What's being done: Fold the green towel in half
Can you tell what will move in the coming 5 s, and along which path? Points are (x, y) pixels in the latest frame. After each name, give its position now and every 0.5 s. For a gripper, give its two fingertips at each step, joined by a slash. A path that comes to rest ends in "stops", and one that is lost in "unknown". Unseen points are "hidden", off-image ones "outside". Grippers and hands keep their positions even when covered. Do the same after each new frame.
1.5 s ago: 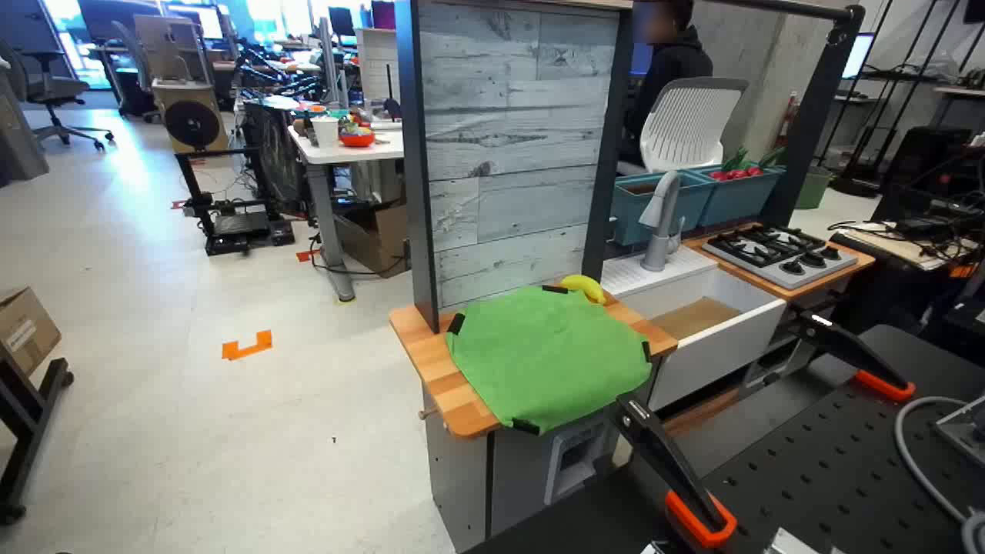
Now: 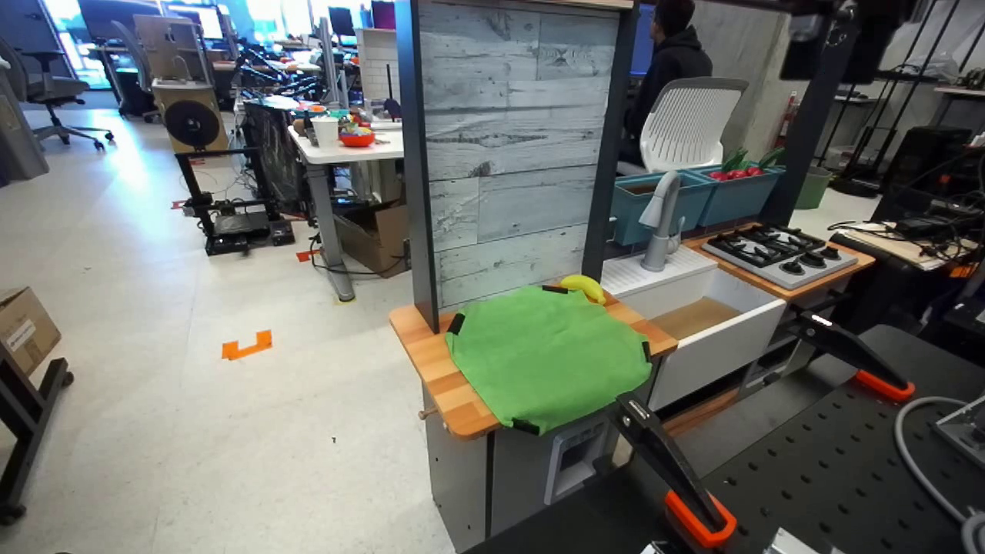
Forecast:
green towel: (548, 356) (548, 356) (548, 356) (548, 356) (551, 355) (570, 354) (582, 354) (572, 354) (565, 349) (553, 351) (544, 351)
gripper: (852, 83)/(797, 80) (743, 167)/(684, 166) (709, 242)/(655, 244) (689, 297)/(638, 300) (679, 335)/(633, 339) (671, 340)/(652, 342) (657, 338)/(653, 338) (628, 322)/(624, 323) (605, 294)/(601, 295) (564, 290)/(560, 291) (521, 294)/(516, 295)

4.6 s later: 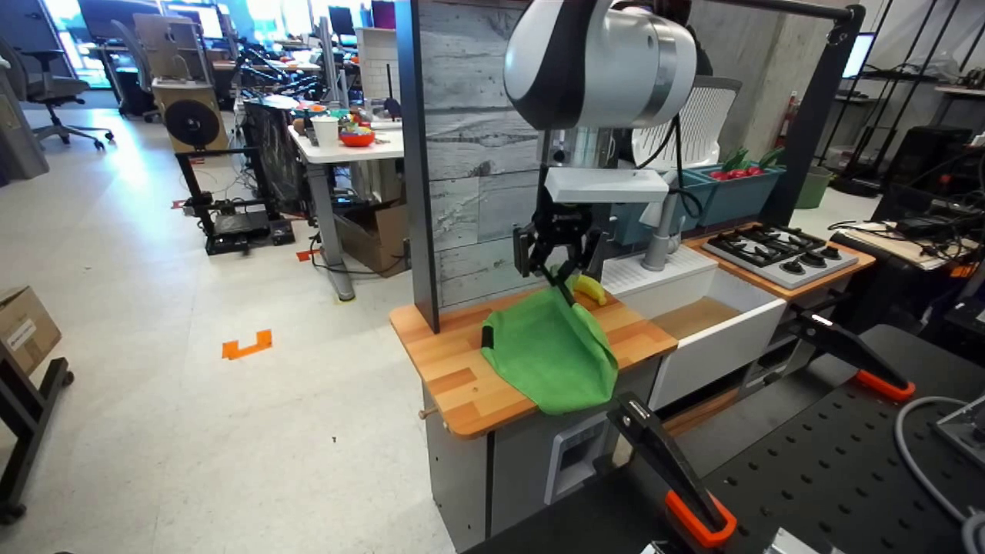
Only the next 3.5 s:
gripper: (556, 290)/(551, 291) (516, 297)/(511, 298) (512, 316)/(507, 317) (509, 331)/(505, 332) (515, 330)/(491, 333) (529, 318)/(479, 324) (545, 297)/(494, 302) unknown

